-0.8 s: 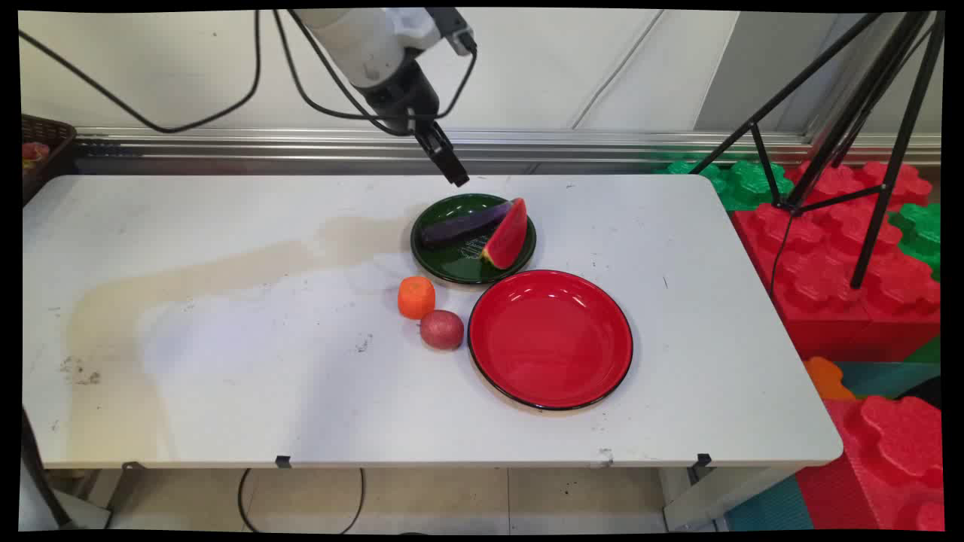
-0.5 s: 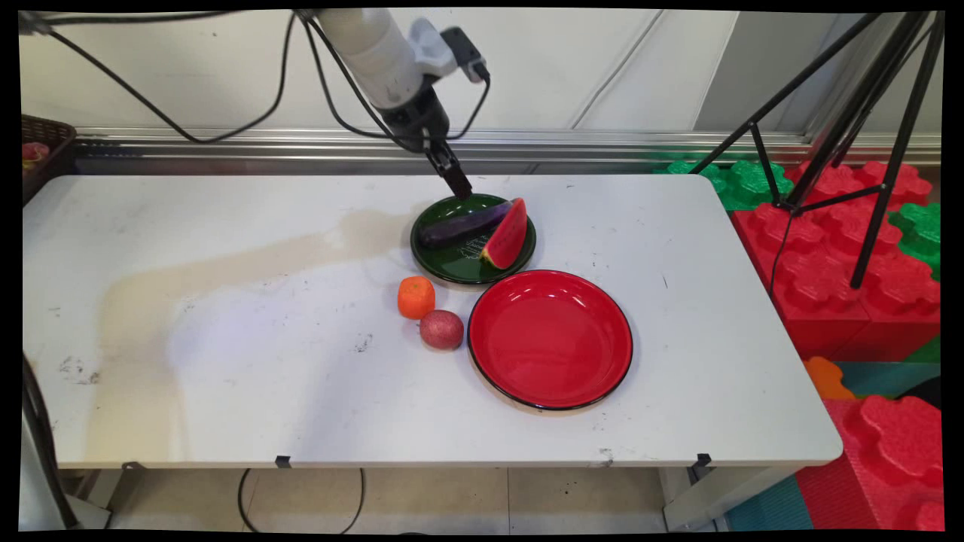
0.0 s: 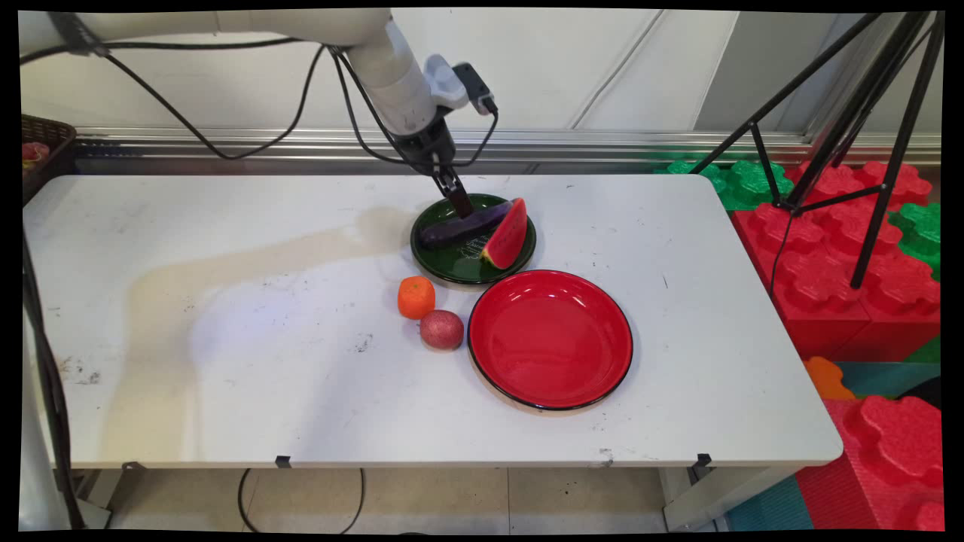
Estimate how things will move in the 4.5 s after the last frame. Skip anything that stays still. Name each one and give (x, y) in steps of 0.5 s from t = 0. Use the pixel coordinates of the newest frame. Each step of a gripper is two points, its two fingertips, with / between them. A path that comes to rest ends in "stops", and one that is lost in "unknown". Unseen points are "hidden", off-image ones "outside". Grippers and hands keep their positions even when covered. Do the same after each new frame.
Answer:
purple eggplant: (464, 224) (464, 224) (464, 222) (462, 213) (463, 173) (488, 181) (521, 209) (552, 239) (558, 294) (562, 324)
black robot gripper: (467, 215)/(461, 205) (470, 231)/(462, 217) (468, 228)/(461, 216) (465, 219)/(459, 207) (467, 179)/(460, 167) (495, 190)/(487, 176) (532, 221)/(522, 204) (567, 254)/(555, 234) (575, 311)/(563, 291) (580, 342)/(568, 321)

